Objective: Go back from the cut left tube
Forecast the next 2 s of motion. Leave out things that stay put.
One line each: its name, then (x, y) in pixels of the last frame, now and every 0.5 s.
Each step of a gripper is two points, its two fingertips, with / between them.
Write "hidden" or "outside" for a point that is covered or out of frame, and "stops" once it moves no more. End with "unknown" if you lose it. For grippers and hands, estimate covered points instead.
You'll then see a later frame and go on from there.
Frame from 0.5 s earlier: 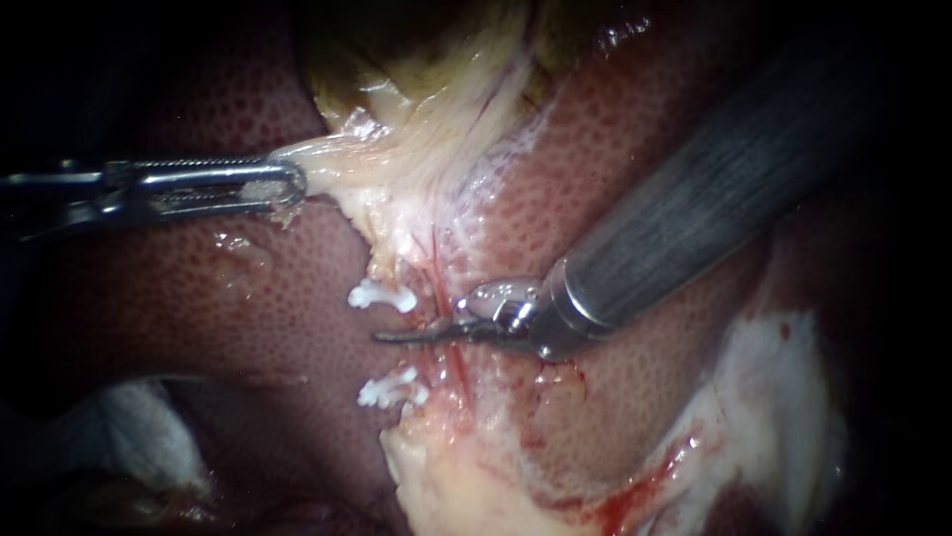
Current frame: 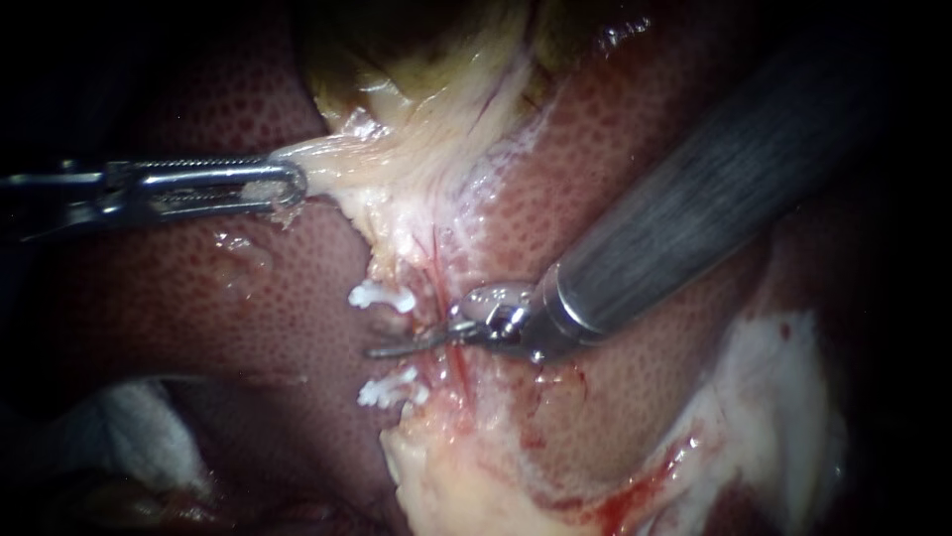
left gripper: (302, 176)/(305, 189) (302, 176)/(305, 189) (302, 176)/(305, 189) (307, 177)/(310, 190) (363, 192)/(360, 208)
right gripper: (387, 335)/(366, 354) (394, 332)/(364, 369) (473, 339)/(482, 395) (551, 284)/(557, 351) (582, 264)/(588, 336)

